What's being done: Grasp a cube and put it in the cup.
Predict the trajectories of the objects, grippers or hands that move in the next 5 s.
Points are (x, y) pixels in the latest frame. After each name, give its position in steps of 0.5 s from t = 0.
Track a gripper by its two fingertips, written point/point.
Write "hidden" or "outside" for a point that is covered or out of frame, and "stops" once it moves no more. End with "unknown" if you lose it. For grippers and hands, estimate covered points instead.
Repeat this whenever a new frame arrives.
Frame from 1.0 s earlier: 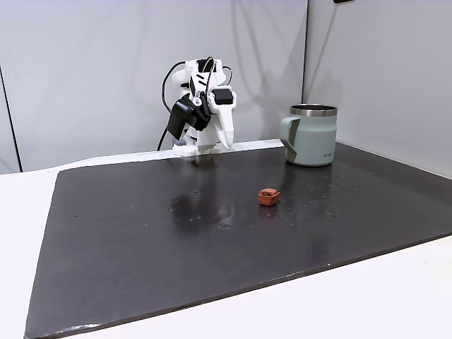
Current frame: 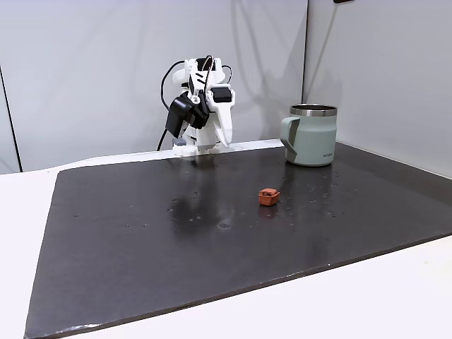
small orange-red cube: (269, 197) (269, 197) (269, 197) (269, 197) (269, 197) (269, 197) (269, 197) (268, 197) (267, 197) (265, 184) (268, 139)
white robot gripper: (227, 147)/(230, 144) (234, 126)/(237, 122) (242, 134)/(246, 131) (248, 156)/(252, 153) (254, 168)/(258, 165) (253, 172)/(280, 168) (251, 189)/(282, 189) (249, 198)/(280, 201) (254, 201)/(275, 203) (257, 189)/(273, 191) (261, 144)/(276, 144)

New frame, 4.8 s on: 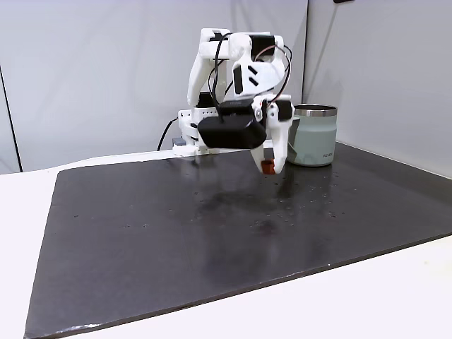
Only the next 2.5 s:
small orange-red cube: (269, 167) (266, 97) (293, 91) hidden hidden hidden
white robot gripper: (262, 172)/(278, 173) (258, 104)/(274, 101) (287, 95)/(302, 95) (290, 95)/(309, 96) (293, 96)/(315, 96) (297, 96)/(321, 96)

